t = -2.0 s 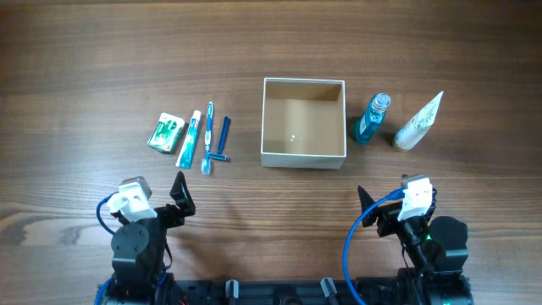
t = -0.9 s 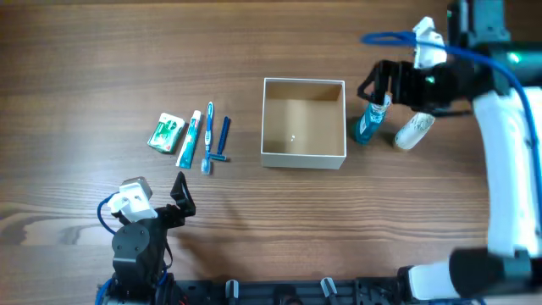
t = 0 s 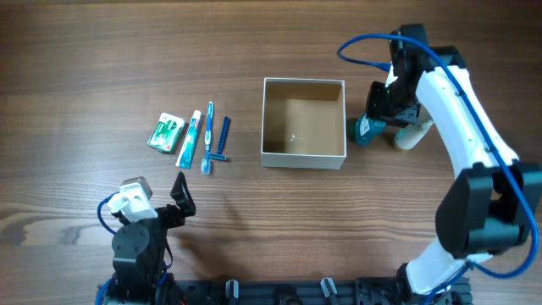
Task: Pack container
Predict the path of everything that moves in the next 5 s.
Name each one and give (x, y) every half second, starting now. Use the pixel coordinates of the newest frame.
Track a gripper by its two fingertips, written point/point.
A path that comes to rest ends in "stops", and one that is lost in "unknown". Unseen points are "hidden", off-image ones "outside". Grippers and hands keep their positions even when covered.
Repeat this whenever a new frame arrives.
blue mouthwash bottle: (371, 119) (337, 105) (326, 102) stops
white lotion tube: (418, 124) hidden (418, 124) (410, 121) (397, 117) (352, 119) (324, 118) stops
left gripper: (180, 171)/(141, 178) (180, 171)/(141, 178) (180, 171)/(141, 178) (180, 171)/(141, 178) (180, 171)/(141, 178) (180, 171)/(141, 178) (181, 171)/(141, 178) (182, 154)/(141, 160) (173, 99)/(134, 99) (178, 129)/(147, 128) (185, 123)/(150, 121)
right gripper: (369, 112)/(386, 117) (332, 115)/(334, 94) (318, 105)/(335, 103) (355, 115)/(357, 89) (383, 123)/(385, 101) (360, 124)/(363, 105) (348, 108)/(356, 98) (443, 97)/(461, 105) (437, 94)/(455, 101) stops

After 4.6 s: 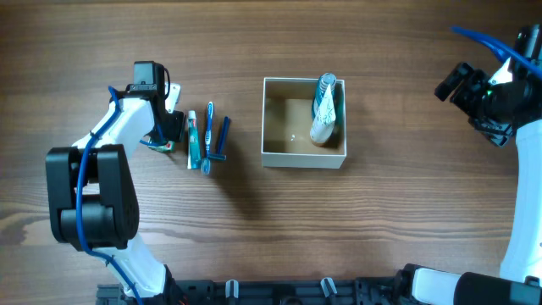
green soap packet: (164, 135) (165, 137) (165, 138) (177, 131) (236, 107) (291, 124) (289, 131) stops
small toothpaste tube: (193, 141) (193, 141) (193, 141) (193, 141) (193, 141) (193, 141) (193, 141) (192, 145) (284, 105) (294, 114) (297, 116)
left gripper: (180, 136)/(150, 134) (186, 120)/(150, 118) (188, 115)/(151, 114) (187, 130)/(164, 128) (246, 111)/(220, 106) (284, 127)/(259, 124) (194, 121)/(163, 124) (197, 133)/(185, 134) (290, 108)/(279, 104) (274, 114)/(255, 109) (233, 120)/(211, 118)

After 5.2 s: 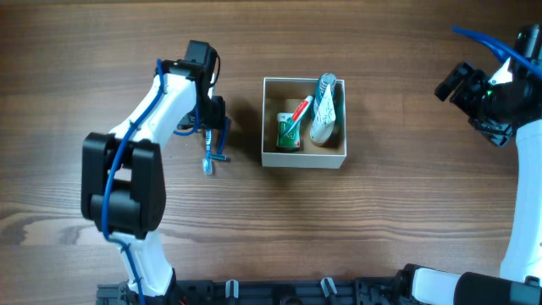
blue and white toothbrush: (207, 138) (207, 141) (233, 117) (294, 121) (307, 122) stops
blue disposable razor: (222, 140) (222, 140) (222, 140) (222, 140) (222, 140) (222, 140) (252, 112) (269, 125) (270, 131) stops
left gripper: (220, 125)/(199, 124) (216, 130)/(204, 130) (240, 112)/(229, 110) (294, 115)/(284, 114) (243, 115)/(226, 114) (229, 128)/(217, 126) (259, 109)/(249, 107) (288, 112)/(270, 109) (211, 98)/(175, 101) (185, 145)/(145, 146) (196, 183)/(159, 181)

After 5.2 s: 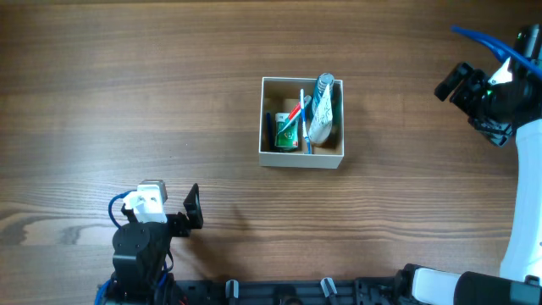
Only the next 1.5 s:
right gripper: (436, 94)/(454, 101) (440, 93)/(457, 100) (419, 171)/(436, 134) (398, 188)/(411, 154)

